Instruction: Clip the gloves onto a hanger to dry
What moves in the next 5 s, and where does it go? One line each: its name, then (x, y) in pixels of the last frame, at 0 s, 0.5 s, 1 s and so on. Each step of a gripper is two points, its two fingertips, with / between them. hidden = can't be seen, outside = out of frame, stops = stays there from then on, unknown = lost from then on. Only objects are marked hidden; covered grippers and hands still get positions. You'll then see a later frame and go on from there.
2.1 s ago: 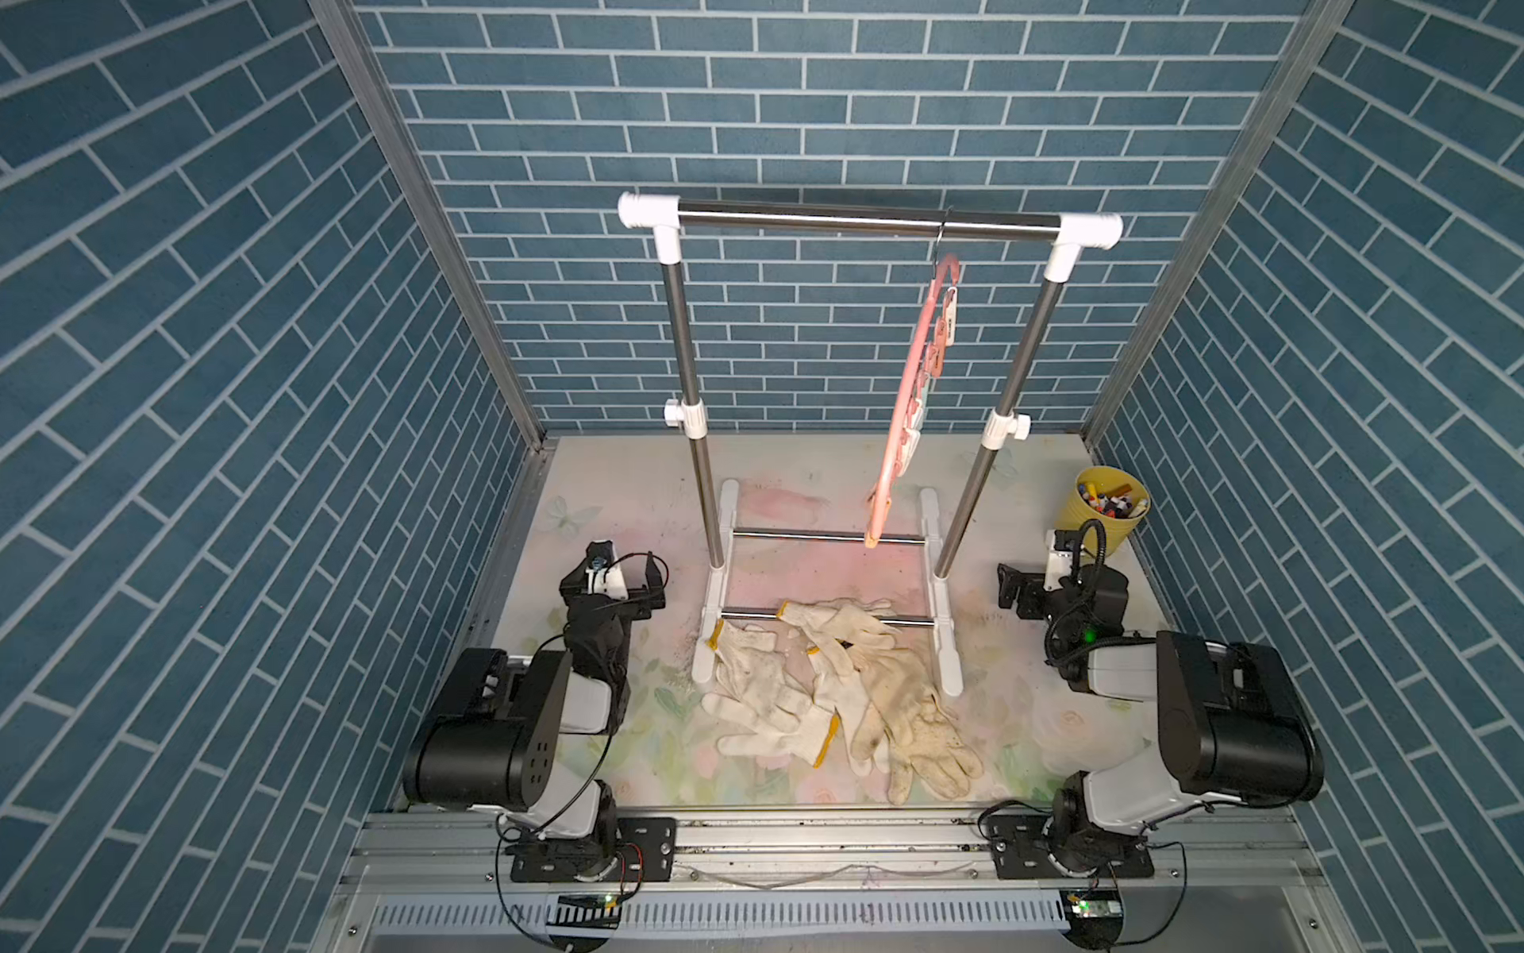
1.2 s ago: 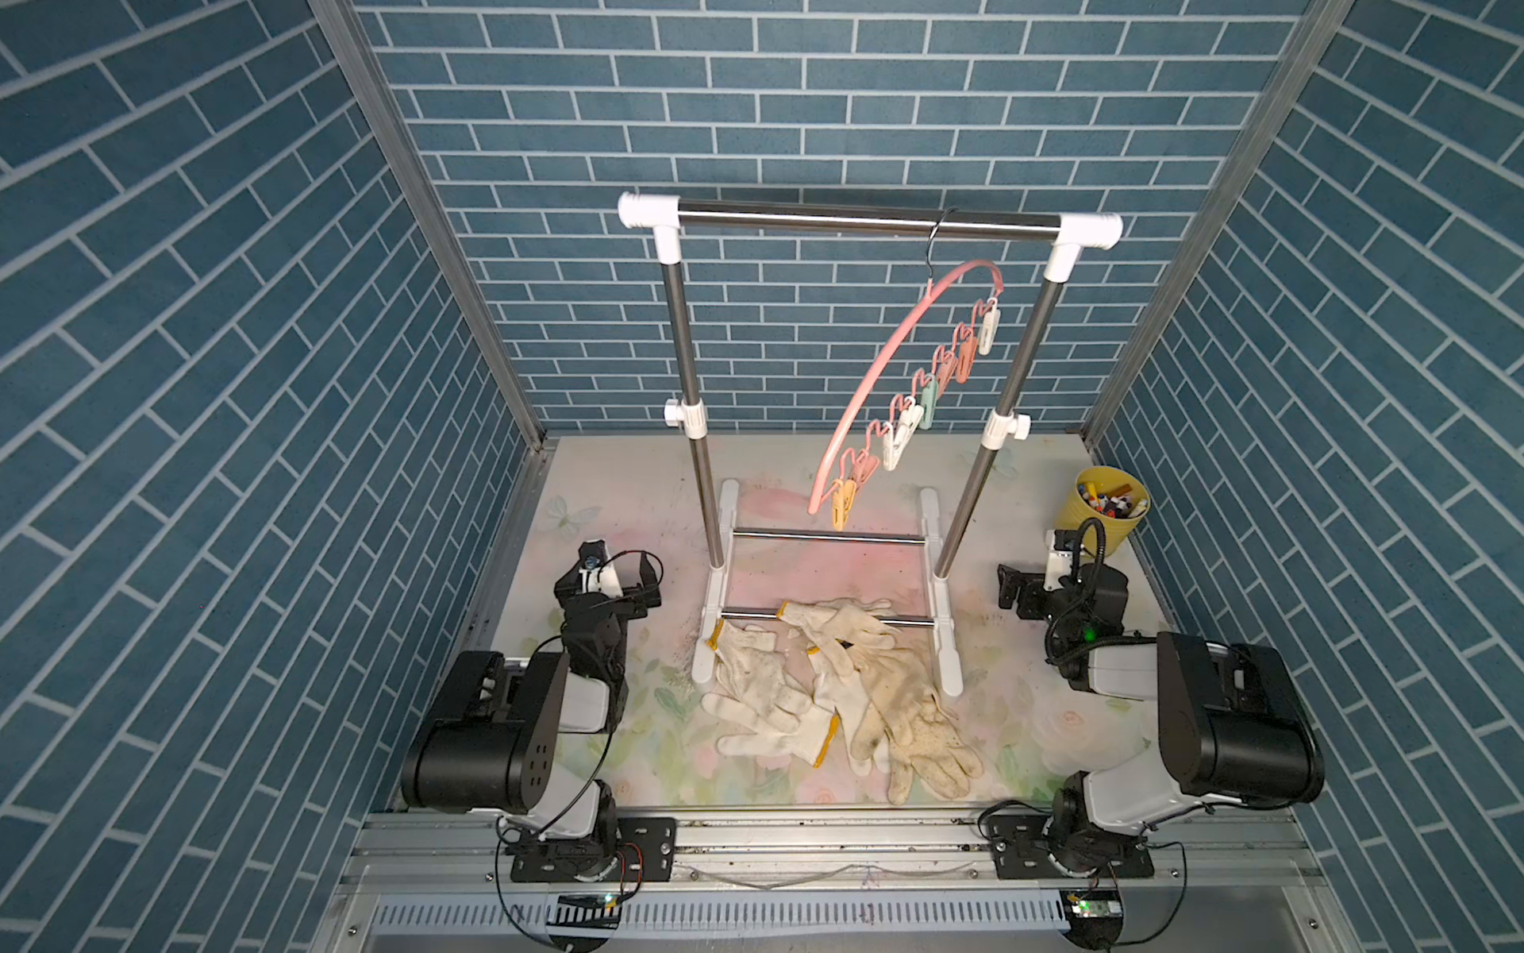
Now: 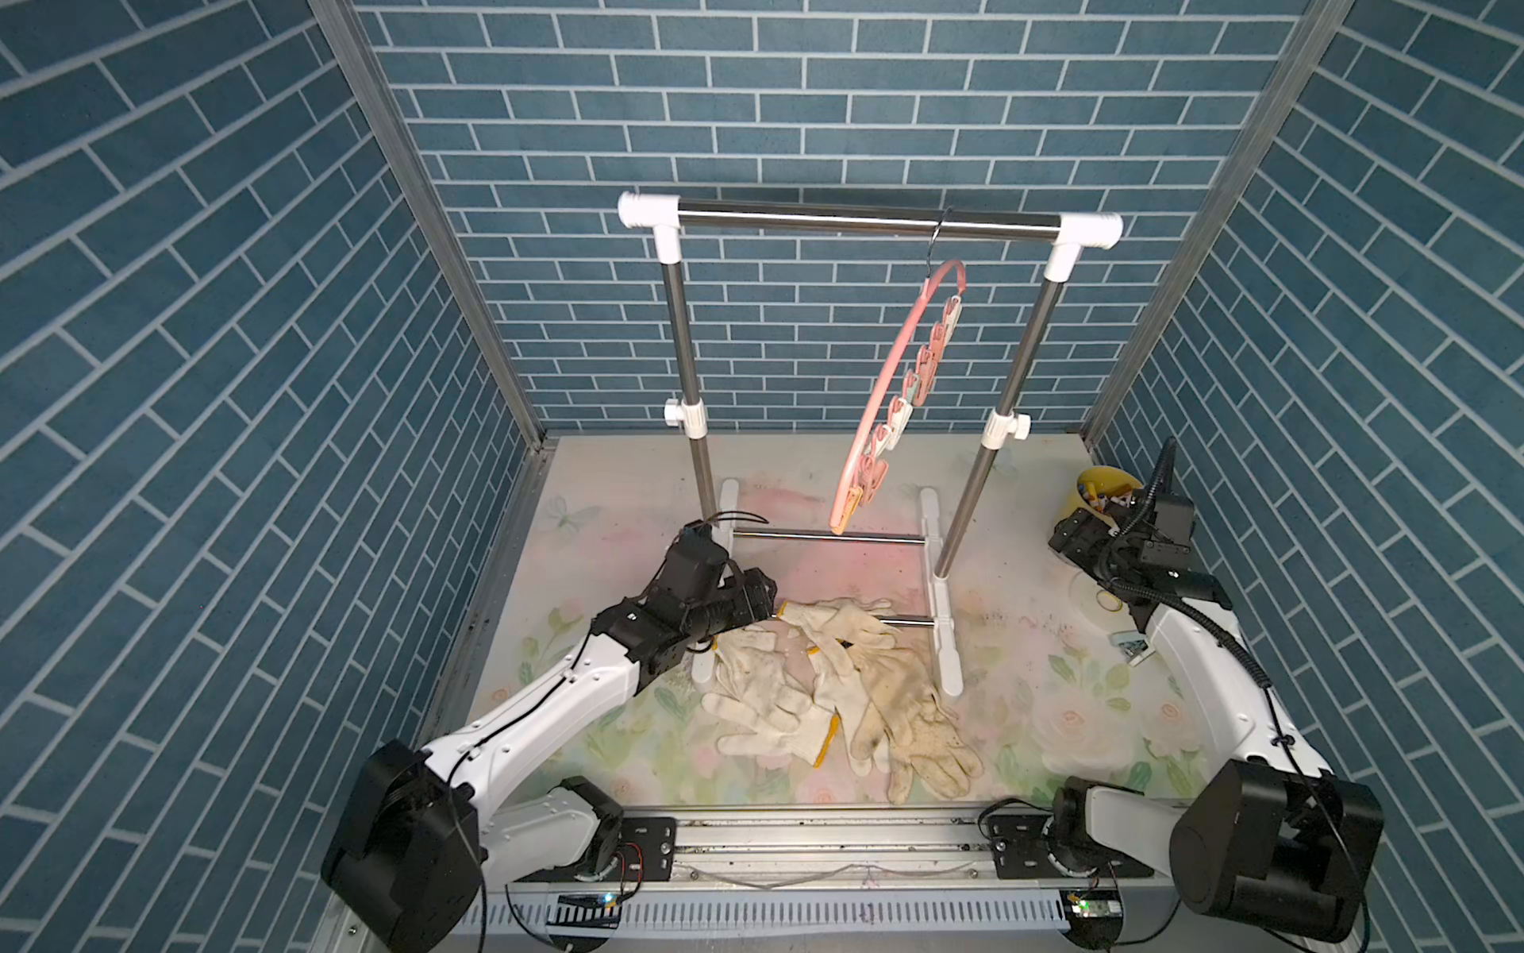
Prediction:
pink clip hanger: (900, 386) (908, 395) (913, 393) (924, 391) stops
white glove with yellow cuff: (836, 627) (836, 627) (836, 627) (840, 627) (849, 627) (861, 628) (872, 629) (883, 634) (892, 639) stops
left gripper: (760, 612)/(774, 600) (778, 629)/(796, 612) (789, 632)/(807, 614) (792, 635)/(801, 626) (815, 627)/(822, 620) (843, 615)/(849, 609) (872, 603)/(876, 598) (880, 599)/(885, 595) (888, 603)/(893, 598) stops
right gripper: (1050, 546)/(1067, 519) (1046, 553)/(1063, 527) (1048, 558)/(1064, 531) (1048, 558)/(1064, 531) (1031, 577)/(1039, 550) (1011, 600)/(1006, 574) (991, 624)/(974, 598) (938, 623)/(945, 595) (910, 615)/(922, 591) (906, 610)/(909, 602) (913, 608)/(915, 601)

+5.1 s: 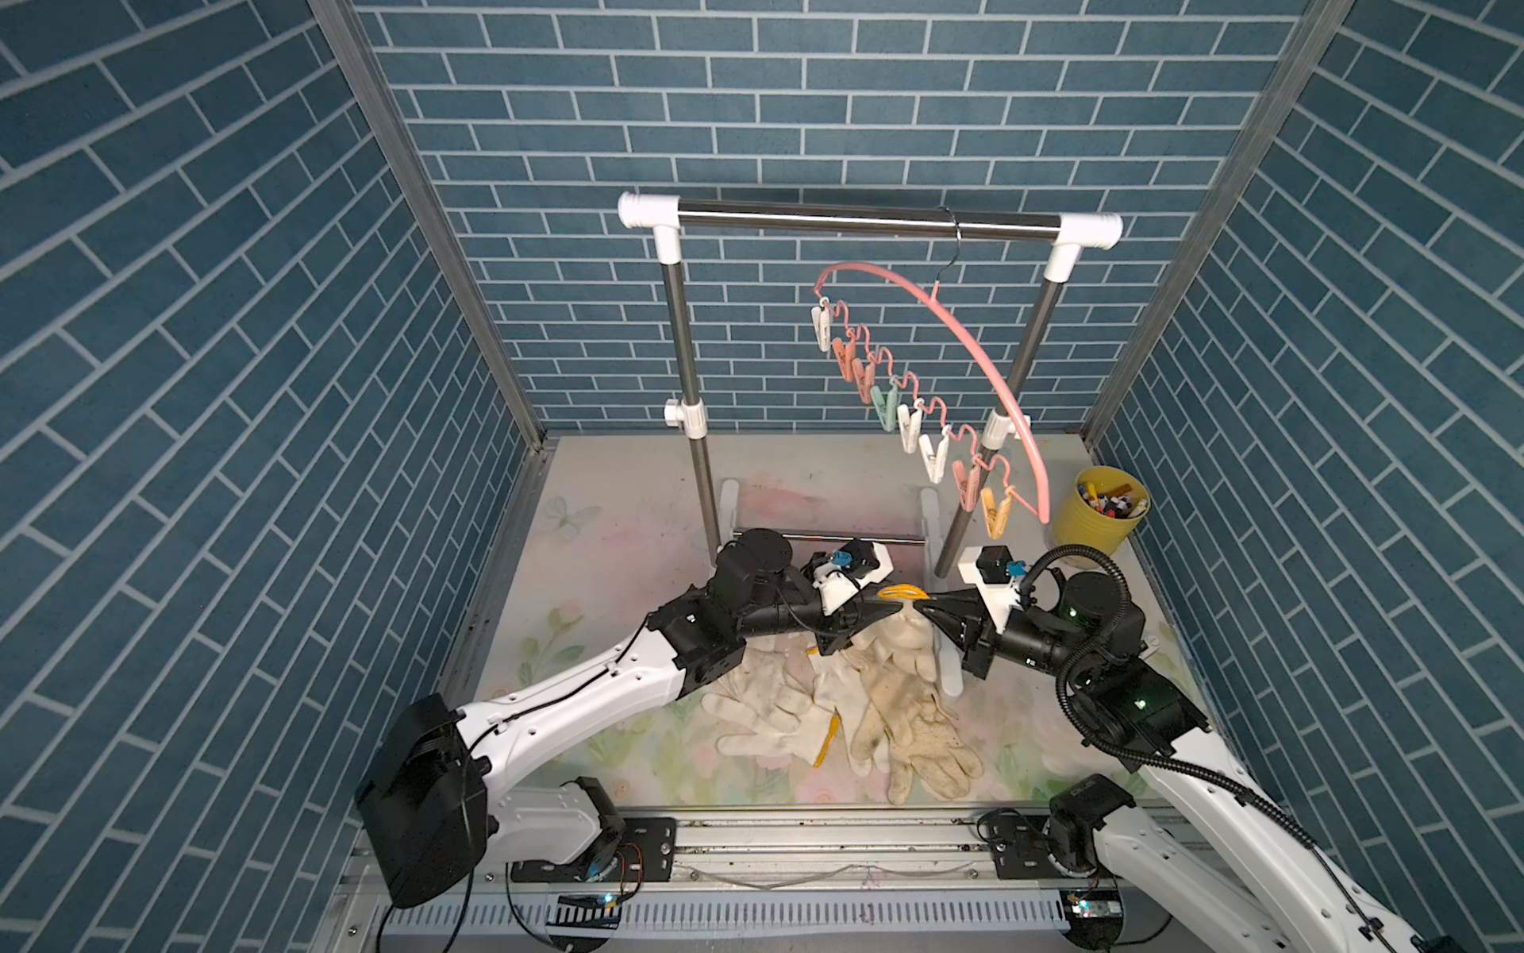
pink clip hanger: (933, 386) (935, 388) (934, 388) (932, 388) (931, 388) (925, 392) (905, 387) (903, 381) (911, 383) stops
white glove with yellow cuff: (898, 636) (900, 633) (872, 553) (830, 437) (823, 355) (888, 355) (947, 372) (949, 361) (957, 365) (967, 376) (967, 375)
left gripper: (900, 608)/(900, 600) (902, 600)/(902, 593) (877, 526)/(878, 520) (838, 418)/(841, 414) (830, 339)/(834, 337) (884, 327)/(888, 324) (934, 336)/(936, 331) (936, 331)/(938, 326) (942, 334)/(944, 329) stops
right gripper: (914, 608)/(917, 600) (918, 608)/(920, 600) (959, 576)/(964, 563) (1019, 529)/(1028, 508) (1045, 472)/(1055, 445) (1031, 410)/(1037, 382) (1017, 369)/(1020, 347) (994, 360)/(998, 341) (984, 356)/(992, 337) (987, 347)/(993, 329) (990, 342)/(995, 325)

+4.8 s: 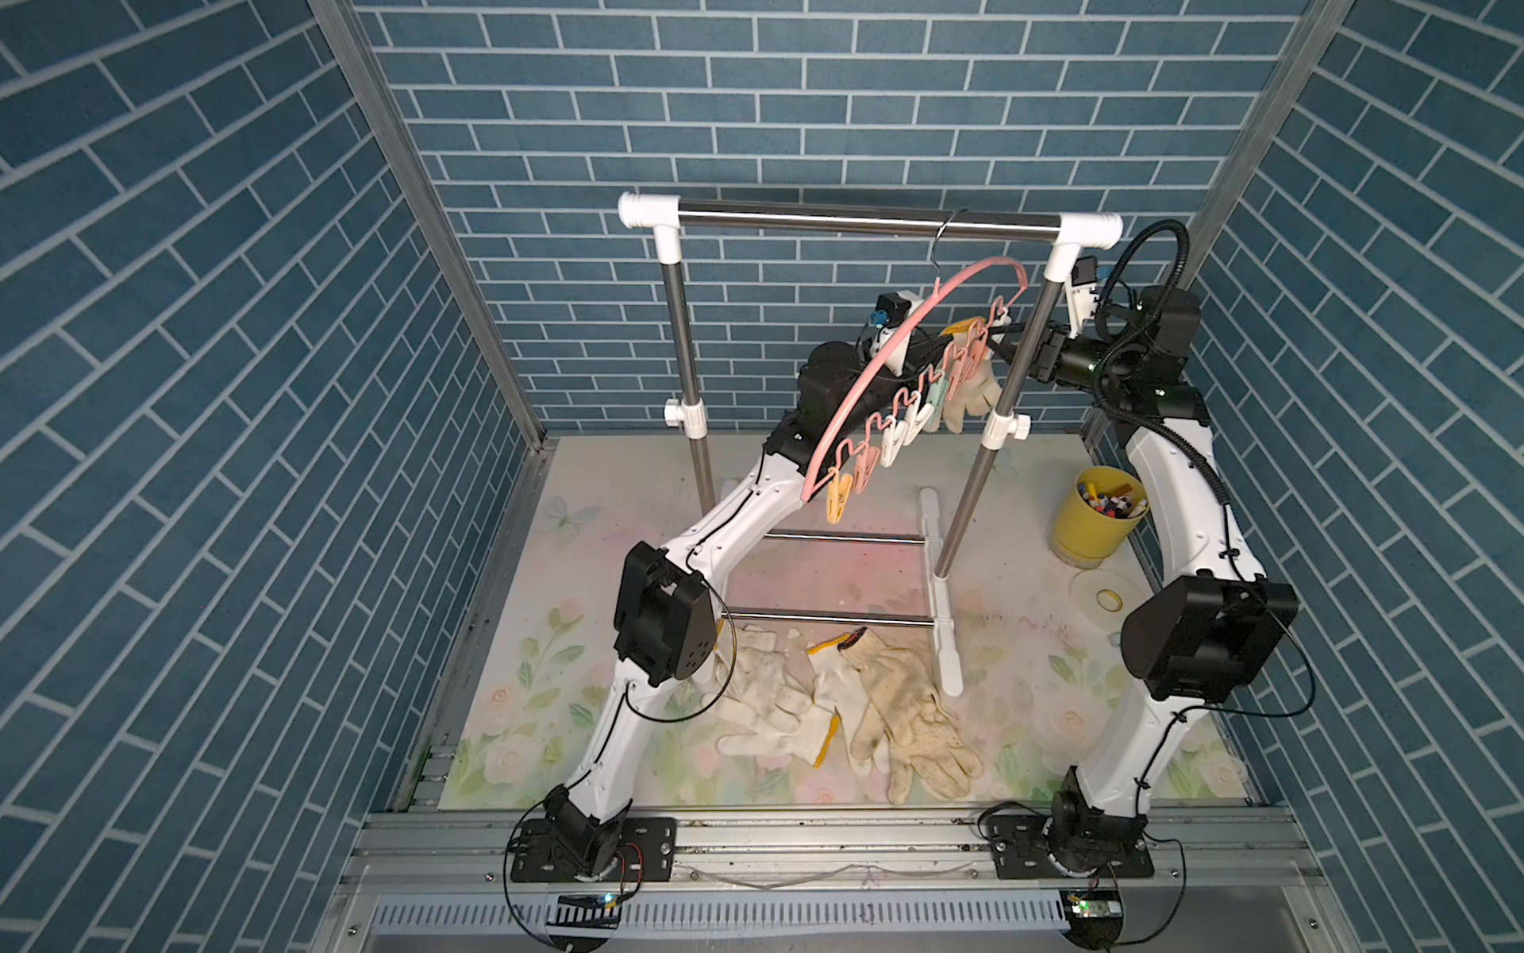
pink clip hanger: (912, 379) (922, 381) (922, 381) (917, 381) (901, 384) (892, 384) (893, 384) (888, 384) (886, 383) stops
white glove with yellow cuff: (967, 376) (967, 374) (960, 391) (950, 429) (949, 429) (942, 429) (946, 421) stops
left gripper: (950, 341)/(952, 336) (950, 338)/(952, 334) (945, 355)/(948, 350) (957, 395)/(960, 391) (952, 389)/(954, 384) (944, 390)/(947, 386) (946, 383)/(948, 378) stops
right gripper: (988, 343)/(993, 326) (993, 341)/(998, 324) (993, 338)/(998, 324) (995, 331)/(1000, 317) (978, 348)/(985, 332) (971, 352)/(980, 335) (967, 355)/(974, 341) stops

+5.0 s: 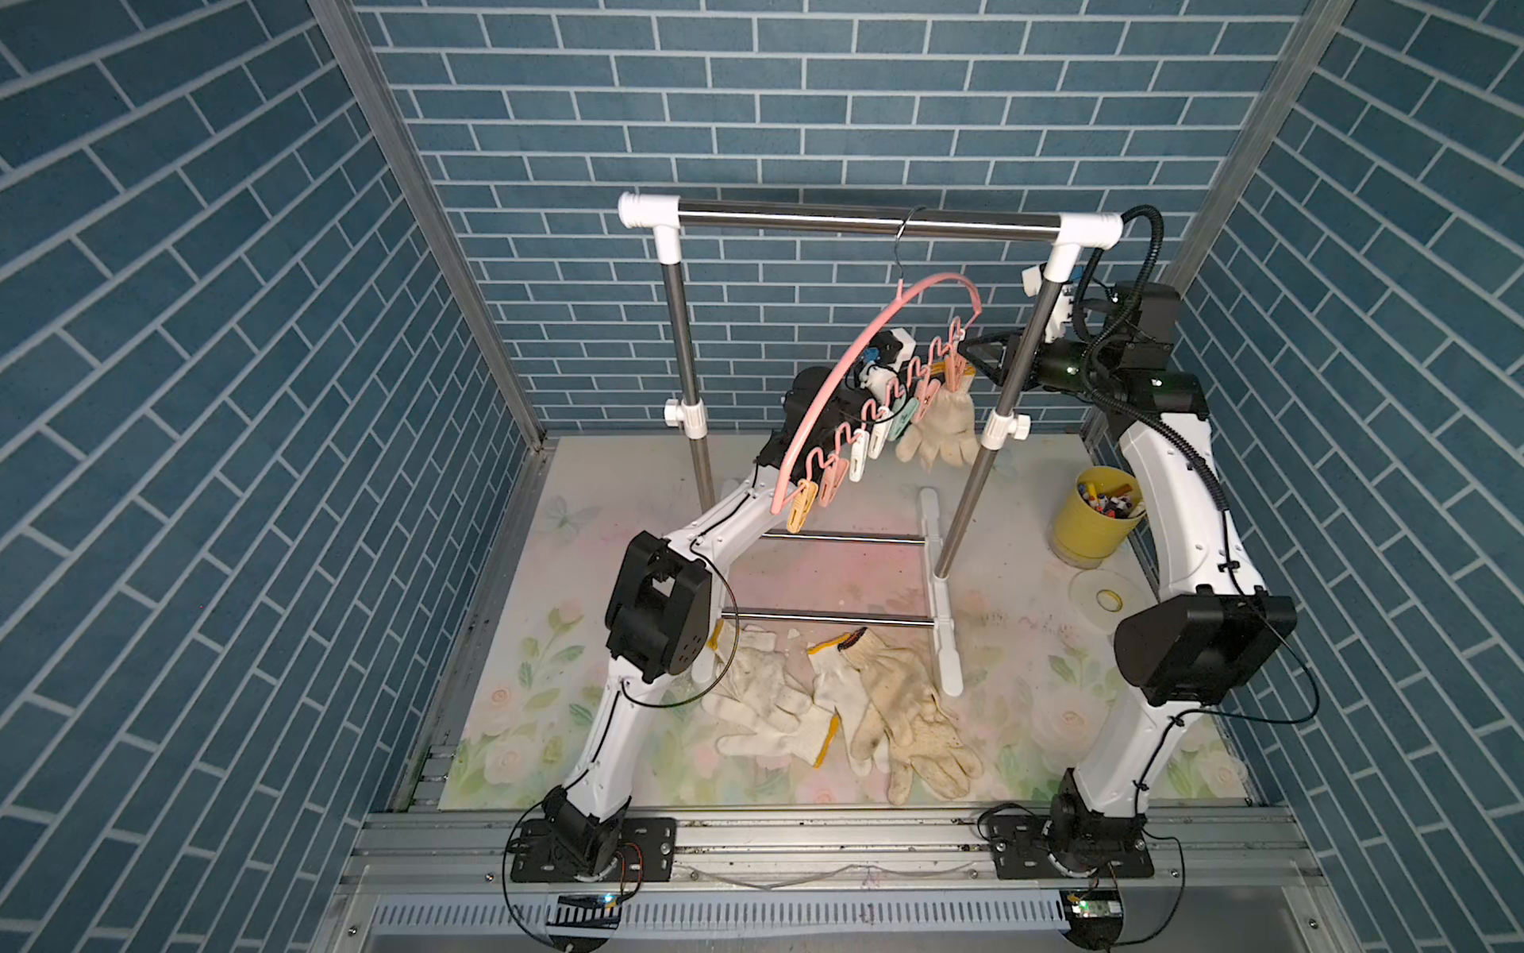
pink clip hanger: (876, 386) (891, 369) (853, 381) (924, 394) (923, 378) (912, 394) (896, 396) (876, 384) (868, 395) (895, 405) (919, 398)
white glove with yellow cuff: (943, 415) (986, 419) (941, 448) (821, 398) (812, 416) (833, 414) (879, 399) (952, 416) (921, 435) (868, 410) (834, 398)
left gripper: (941, 376)/(943, 369) (895, 410)/(891, 379) (864, 422)/(860, 391) (863, 433)/(858, 405) (828, 478)/(829, 449) (787, 551)/(806, 519) (756, 611)/(776, 583) (725, 656)/(739, 631) (719, 661)/(735, 641) (721, 654)/(740, 639) (726, 646)/(734, 641)
right gripper: (957, 353)/(964, 341) (1029, 360)/(1038, 329) (1036, 365)/(1045, 341) (1035, 376)/(1043, 351) (1068, 438)/(1068, 409) (1056, 515)/(1056, 489) (1037, 568)/(1025, 542) (1026, 577)/(1012, 551) stops

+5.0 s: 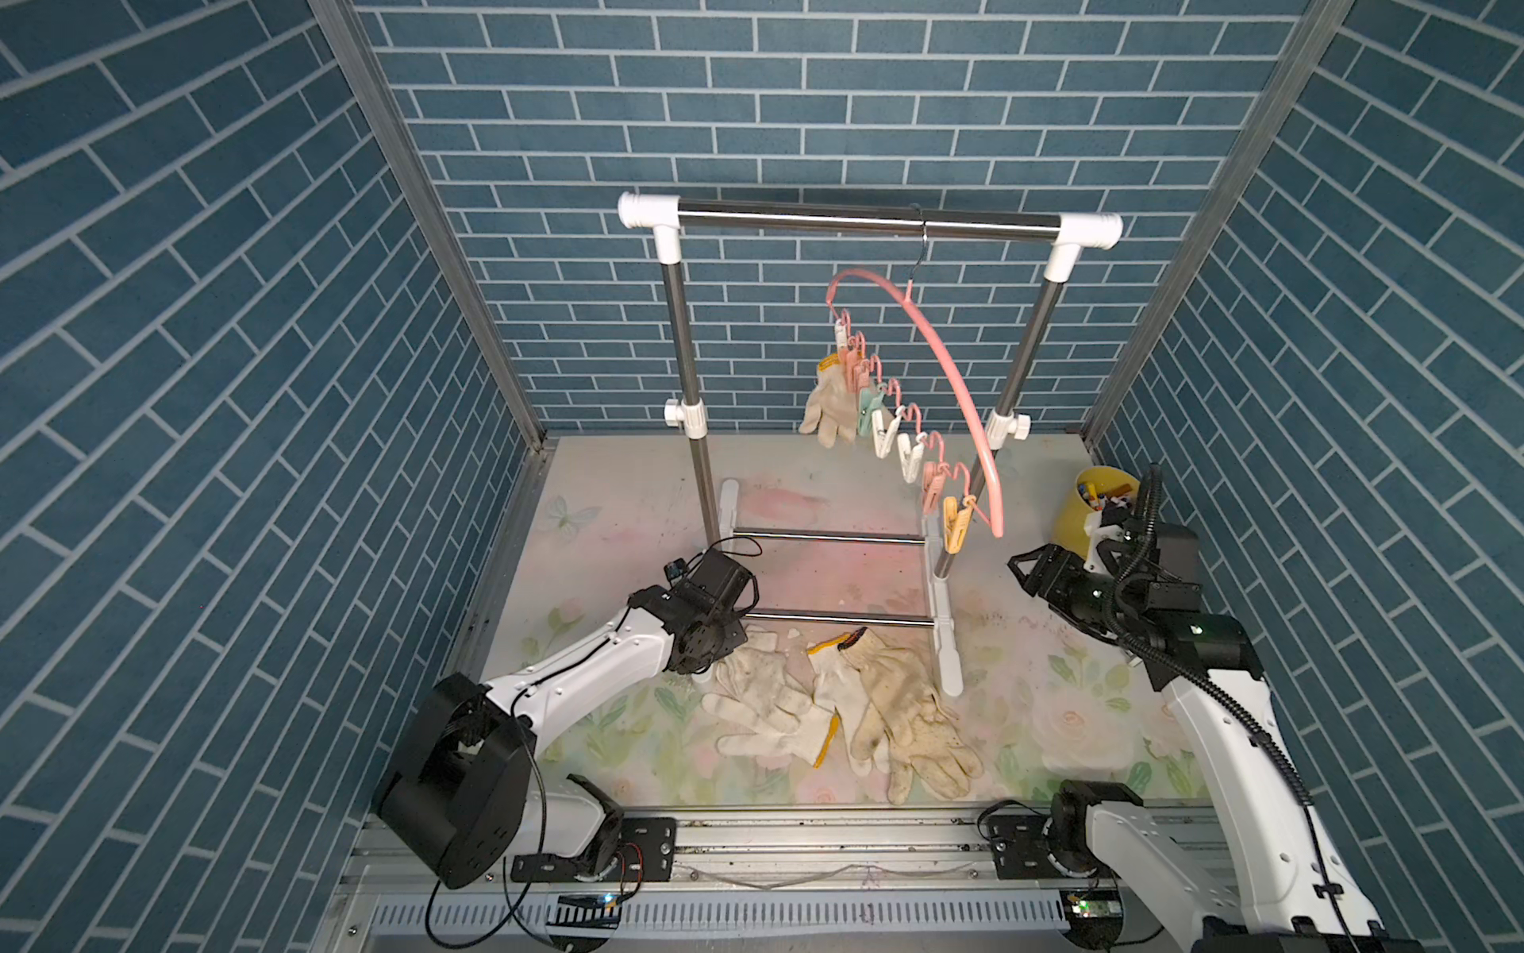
white glove with yellow cuff: (833, 398) (795, 436) (795, 422) (822, 422) (848, 399) (852, 412) (843, 406) (849, 413) (836, 407) (843, 410) (855, 407)
white glove with yellow cuff: (753, 662) (779, 636) (831, 603) (888, 619) (910, 629) (918, 624) (928, 614) (923, 611) (922, 600) (805, 438) (826, 405)
left gripper: (726, 646)/(734, 641) (783, 586)/(788, 579) (836, 569)/(841, 562) (903, 591)/(907, 584) (924, 600)/(929, 593) (923, 595)/(928, 588) (917, 616)/(917, 608) (923, 593)/(921, 586) (919, 577)/(917, 569) (793, 436)/(798, 431) (829, 374)/(833, 369)
right gripper: (1022, 586)/(1007, 560) (1031, 581)/(1017, 553) (1024, 643)/(995, 591) (960, 624)/(981, 598) (934, 618)/(952, 591) (937, 597)/(939, 590) (945, 588)/(950, 581) (943, 586)/(948, 579) (957, 565)/(967, 550) (1052, 584)/(1062, 550) (1074, 512)/(1081, 486)

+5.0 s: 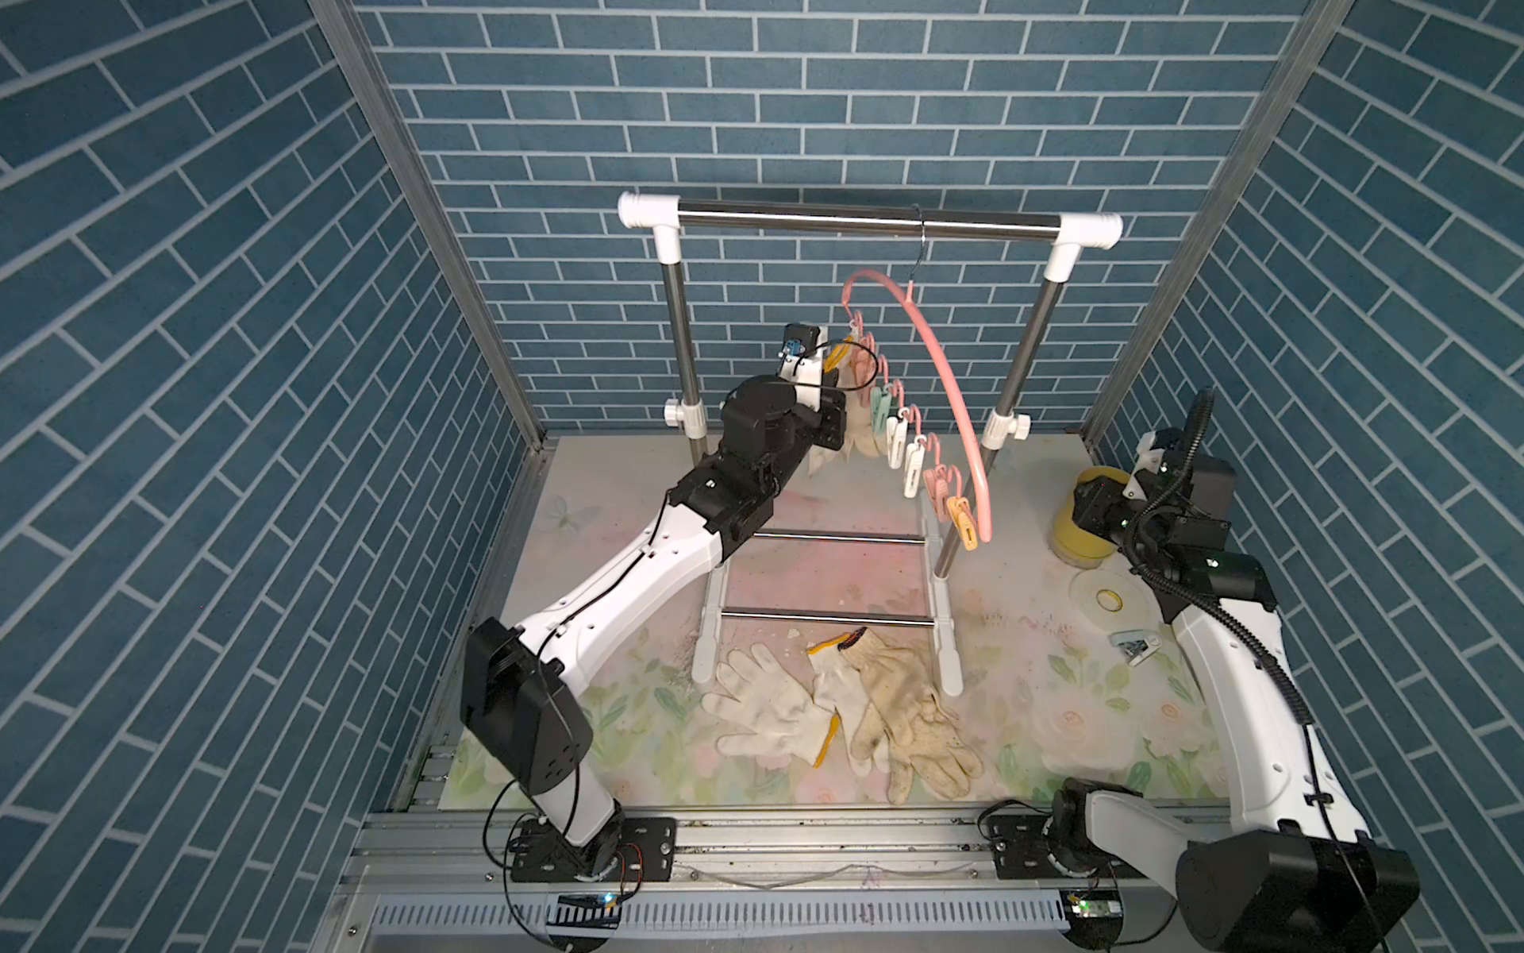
pink clip hanger: (919, 398) (901, 395) (883, 392) (882, 391) (891, 392) (900, 393) (905, 393) (906, 393) (919, 396) stops
white glove with yellow cuff: (855, 407) (897, 416) (938, 425) (956, 427) (958, 424) (959, 422) (955, 419) (962, 419) stops
white glove with yellow cuff: (826, 405) (865, 411) (904, 417) (924, 419) (933, 419) (941, 419) (941, 422) (940, 423) (936, 445) (938, 458) (945, 460)
left gripper: (829, 374)/(833, 369) (869, 376)/(873, 370) (910, 378)/(913, 371) (931, 378)/(934, 371) (940, 376)/(942, 369) (948, 374)/(950, 367) (948, 374)/(950, 367) (948, 376)/(950, 369) (946, 405)/(949, 397) (948, 425)/(951, 417) (952, 429)/(955, 422)
right gripper: (1074, 512)/(1081, 486) (1066, 456)/(1067, 428) (1058, 399)/(1053, 371) (1033, 376)/(1030, 352) (998, 376)/(1000, 360) (964, 376)/(971, 367) stops

